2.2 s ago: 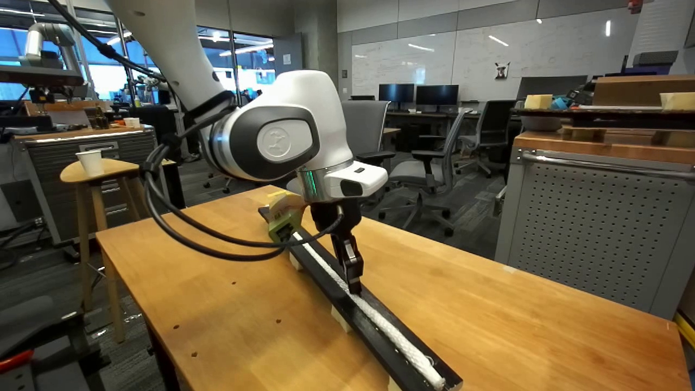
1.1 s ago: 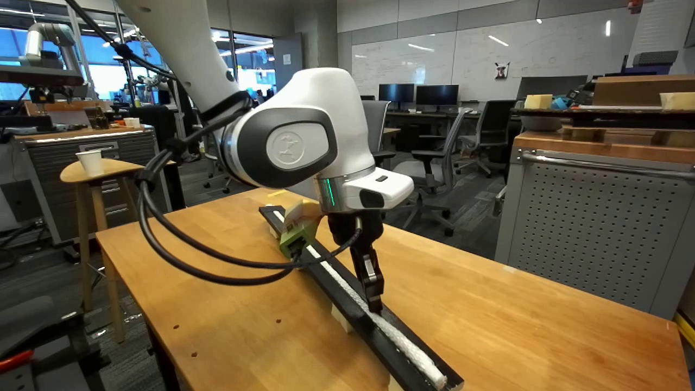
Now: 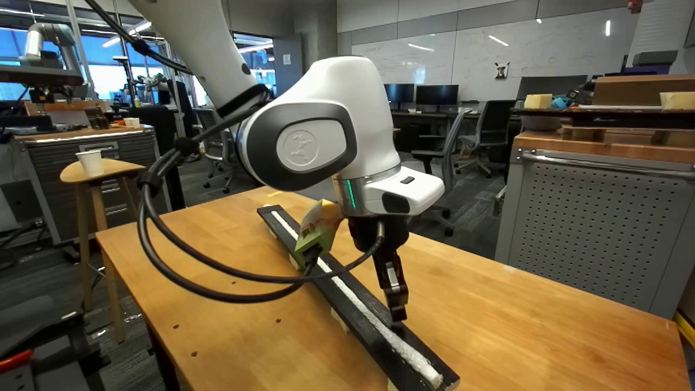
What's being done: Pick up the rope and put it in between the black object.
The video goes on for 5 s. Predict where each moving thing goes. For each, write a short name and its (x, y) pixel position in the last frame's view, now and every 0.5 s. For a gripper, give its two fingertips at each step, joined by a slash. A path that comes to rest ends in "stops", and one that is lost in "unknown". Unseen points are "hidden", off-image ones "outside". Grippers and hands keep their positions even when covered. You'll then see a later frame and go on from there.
gripper: (399, 320)/(399, 320) (396, 302)/(396, 301) (382, 312)/(382, 312) (372, 316)/(372, 316) (367, 319)/(367, 319) (373, 327)/(373, 327) (384, 337)/(384, 336) (400, 350)/(400, 350) (415, 363)/(414, 362) (431, 376)/(431, 376) (433, 379)/(433, 379)

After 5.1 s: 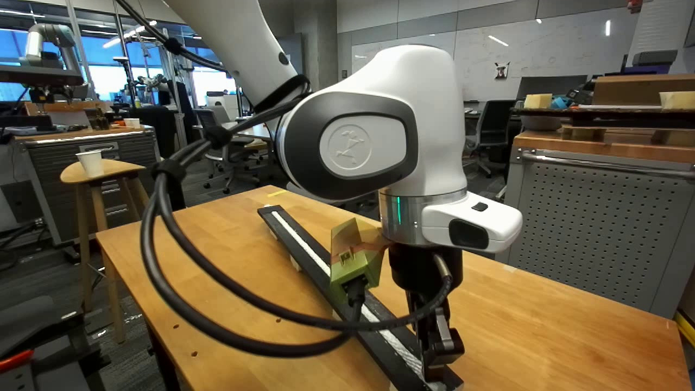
gripper: (433, 380)/(433, 380) (432, 385)/(432, 385) (436, 386)/(436, 385) (437, 384)/(437, 383) (436, 381)/(436, 381) (430, 375)/(429, 374) (425, 370)/(425, 369) (418, 361)/(418, 361) (405, 348)/(405, 348) stops

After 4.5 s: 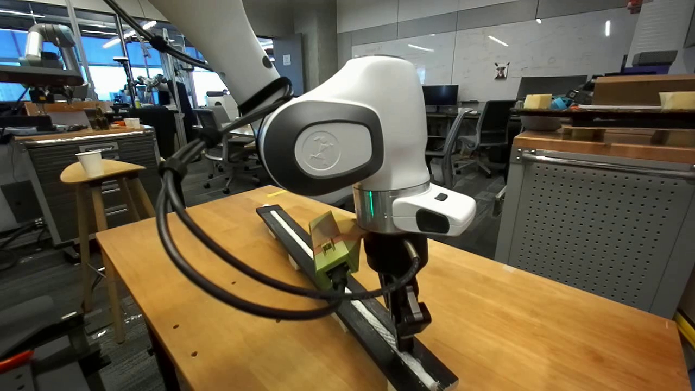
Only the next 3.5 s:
gripper: (405, 349)/(405, 348) (404, 346)/(404, 346) (382, 313)/(381, 313) (366, 284)/(366, 283) (361, 267)/(361, 266) (354, 264)/(348, 254) stops

